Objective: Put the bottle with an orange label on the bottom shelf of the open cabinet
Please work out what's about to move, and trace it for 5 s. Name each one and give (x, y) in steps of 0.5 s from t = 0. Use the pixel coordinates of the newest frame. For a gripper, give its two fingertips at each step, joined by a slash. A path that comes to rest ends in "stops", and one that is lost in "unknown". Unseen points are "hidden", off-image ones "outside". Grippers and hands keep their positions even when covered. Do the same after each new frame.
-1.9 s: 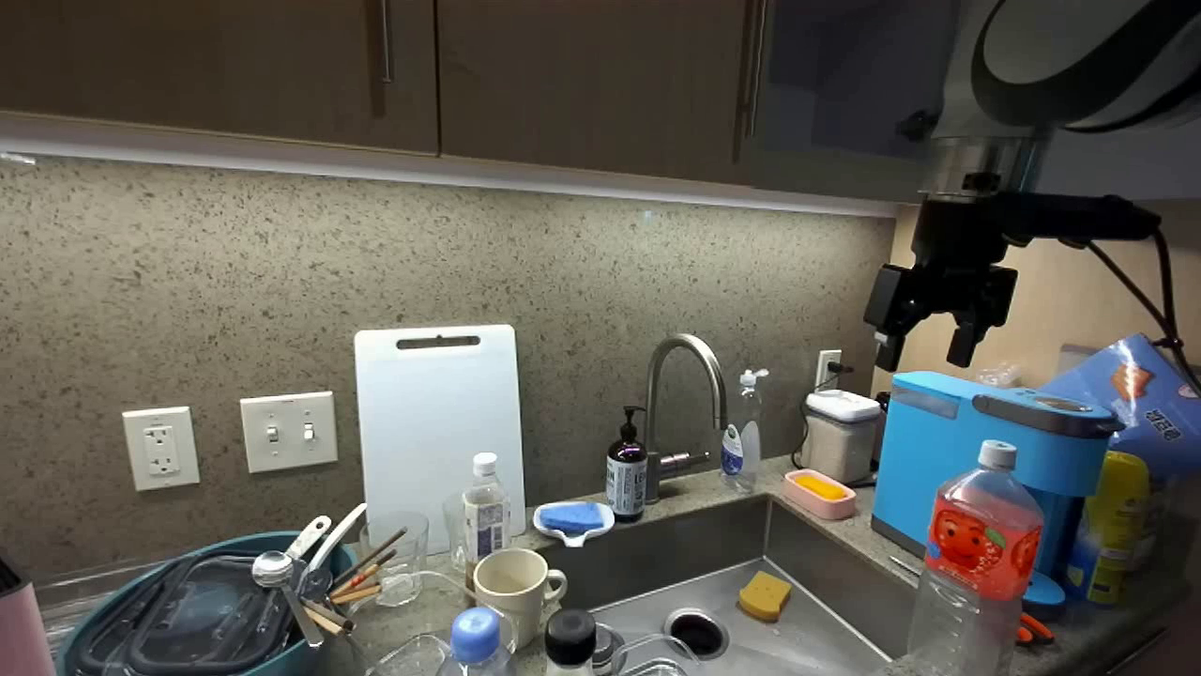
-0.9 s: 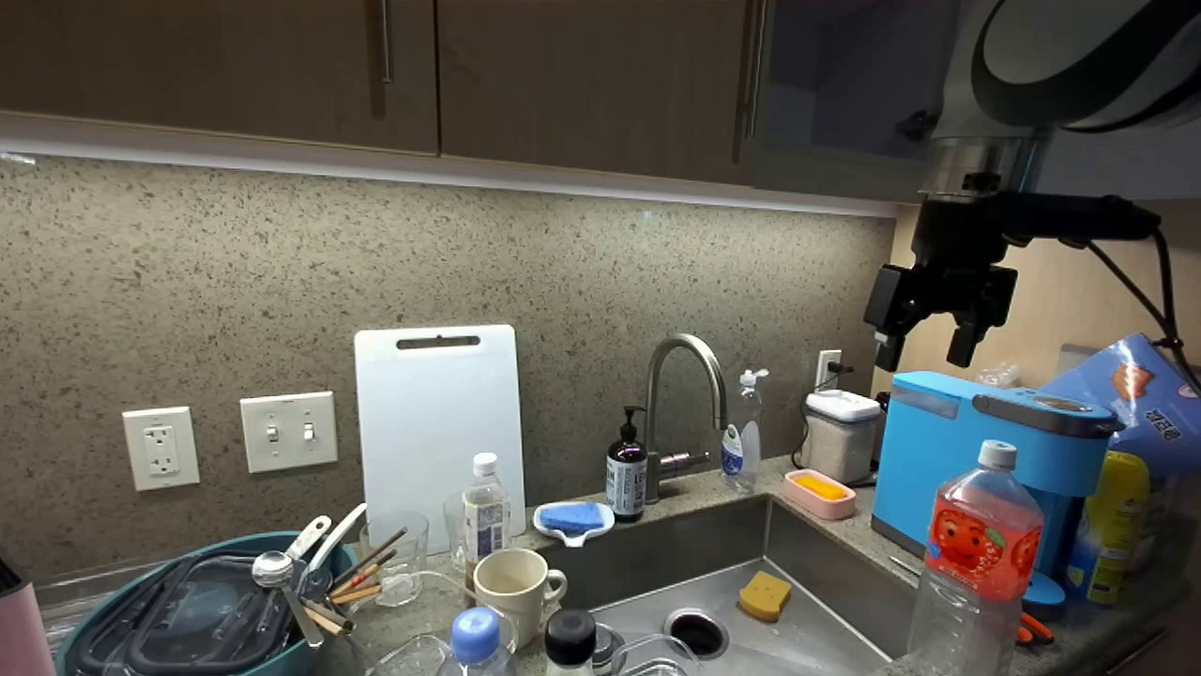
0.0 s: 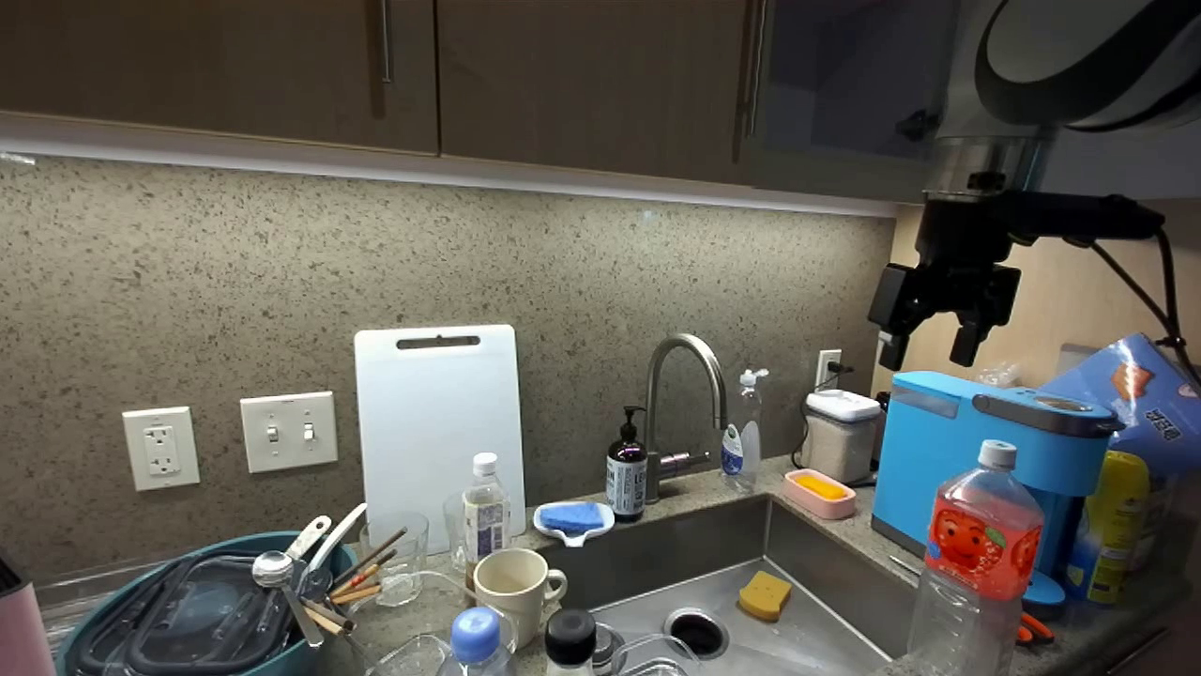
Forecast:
gripper: (959, 364)/(893, 369) (1016, 367)/(945, 367) (1020, 384)/(948, 386) (1037, 402)/(962, 406) (1032, 416)/(957, 419) (1038, 434)/(963, 438) (1046, 429)/(971, 435) (1044, 442)/(969, 448) (1037, 449)/(962, 456) (1037, 451)/(962, 458) (1030, 463)/(974, 468)

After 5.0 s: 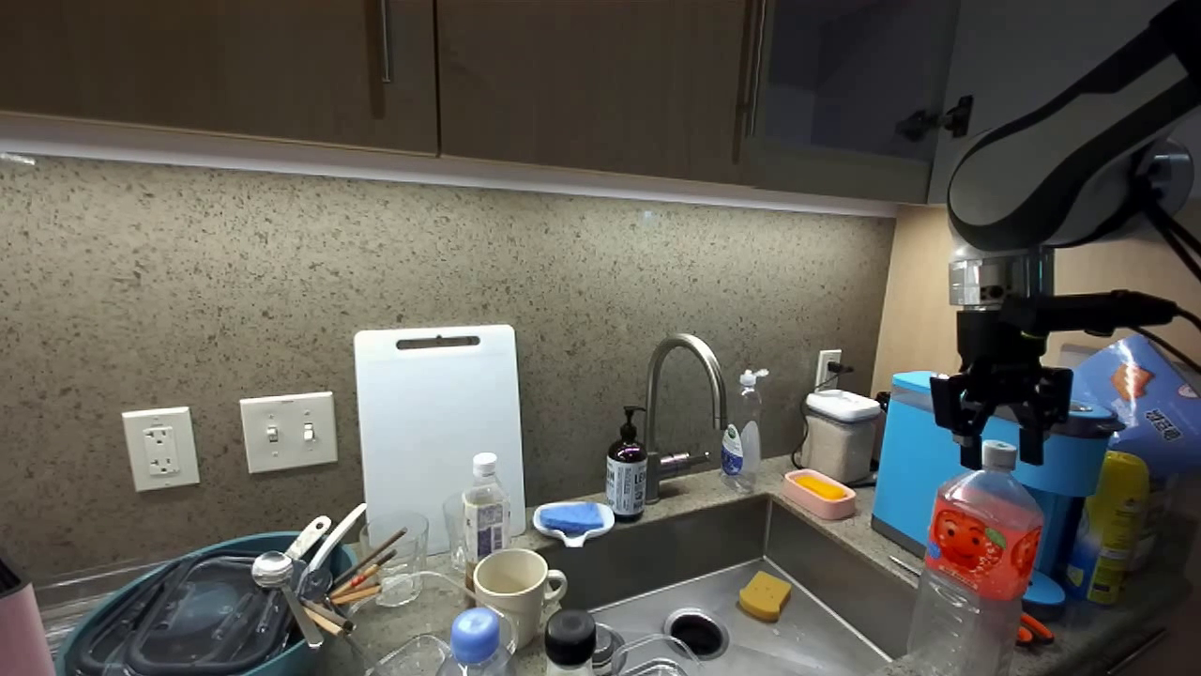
clear bottle with orange label: (974, 571) (963, 567) (948, 552) (909, 467) (870, 383) (864, 256) (870, 124) (881, 55) (863, 38) (891, 53) (936, 71)
gripper: (1030, 463)/(974, 468) (1017, 470)/(988, 473) (991, 452)/(962, 453) (957, 327)/(928, 318) (959, 306)/(930, 296) (966, 171)/(939, 157) (996, 20)/outside outside outside outside outside

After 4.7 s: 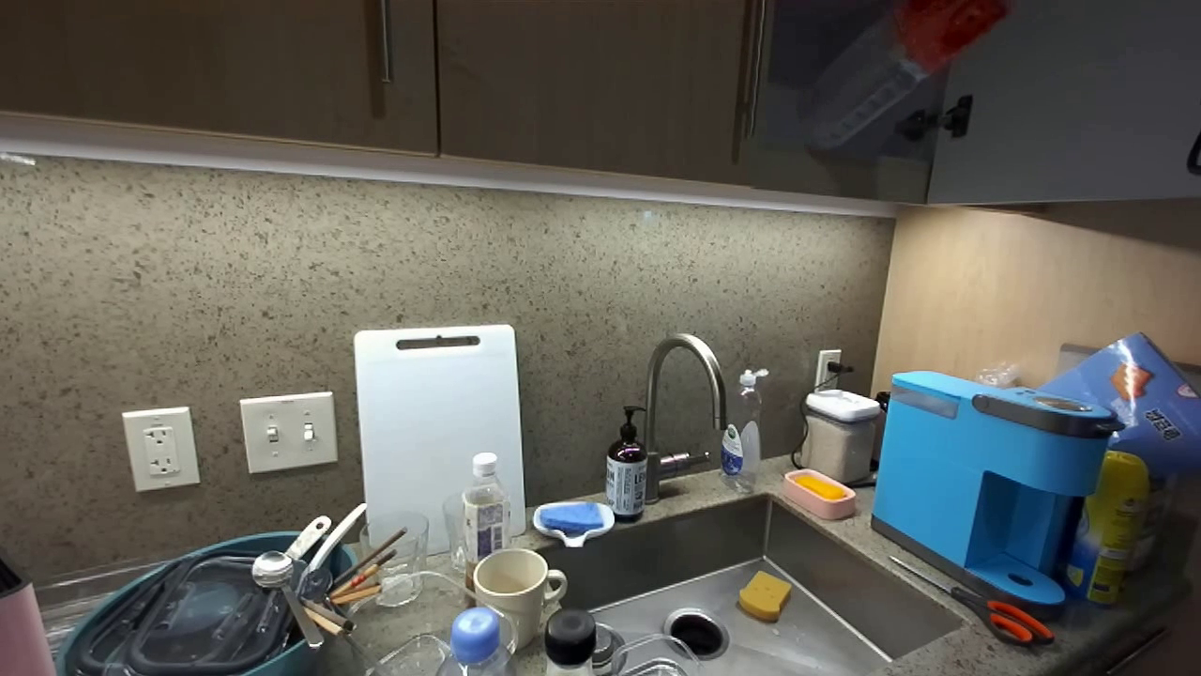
clear bottle with orange label: (906, 62) (950, 76) (935, 91) (931, 99) (907, 114) (884, 125) (893, 118) (888, 117) (873, 130) (878, 130) (884, 131)
gripper: outside (1053, 13)/outside (1009, 50)/(991, 30) (1001, 65)/(983, 47) (956, 100)/(936, 86) (926, 127)/(904, 117) (947, 99)/(925, 88) (940, 102)/(920, 91) (921, 131)/(899, 123) (951, 140)/(916, 128) (977, 143)/(920, 124)

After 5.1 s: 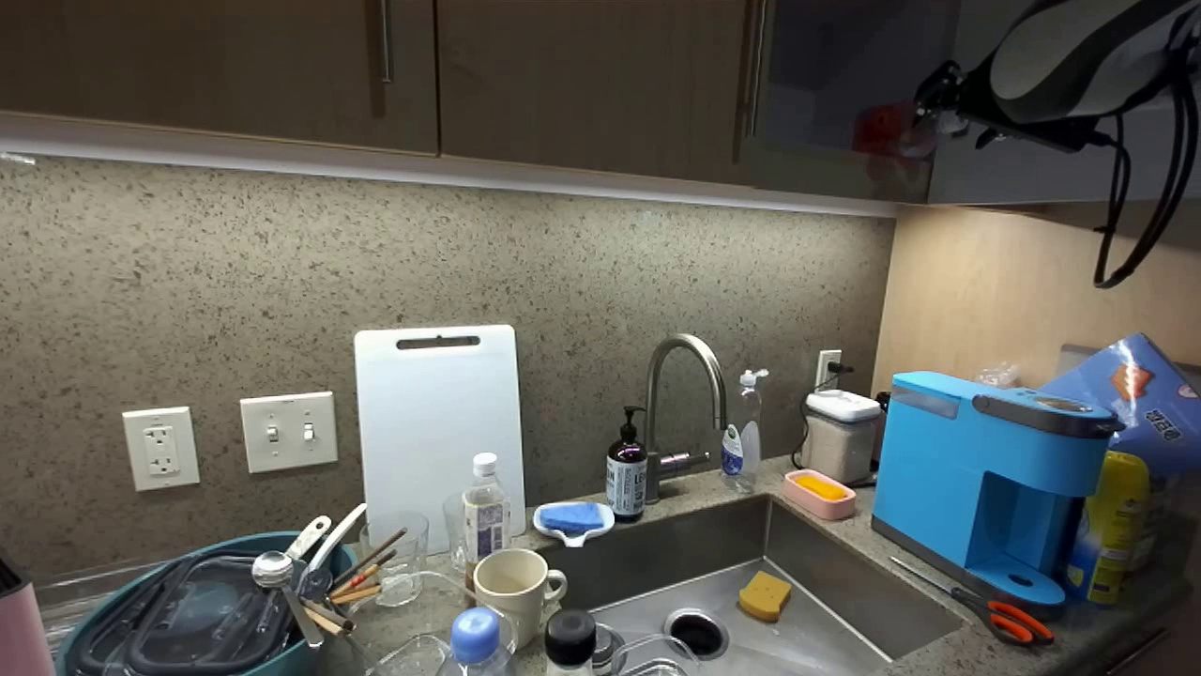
clear bottle with orange label: (886, 131) (886, 131) (886, 131) (883, 131) (860, 130) (829, 127) (799, 124) stops
gripper: (975, 142)/(917, 122) (976, 142)/(918, 122) (960, 138)/(906, 115) (943, 135)/(895, 107) (936, 143)/(890, 115) (837, 148)/(795, 118) (820, 144)/(779, 114) (802, 144)/(761, 113) (770, 140)/(732, 110) (796, 115)/(755, 82) (840, 42)/(795, 2)

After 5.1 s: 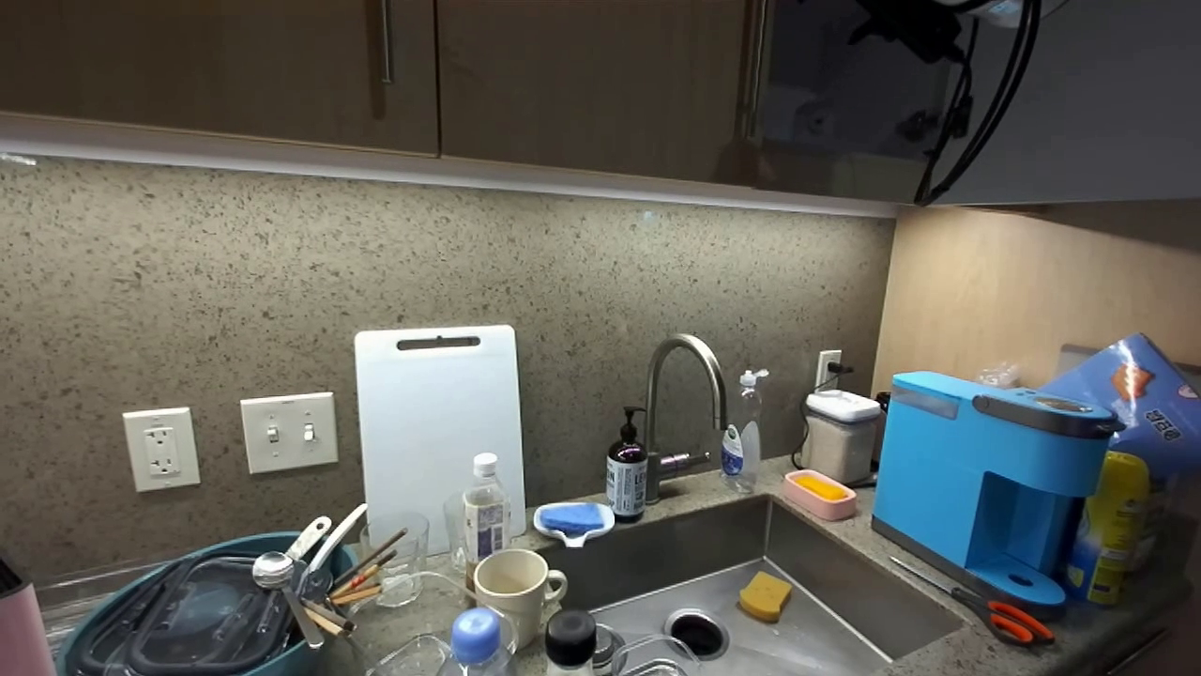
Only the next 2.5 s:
gripper: (851, 33)/outside (825, 56)/(777, 20) (817, 63)/(770, 26) (839, 52)/(787, 28) (893, 47)/(836, 35) (892, 46)/(835, 33)

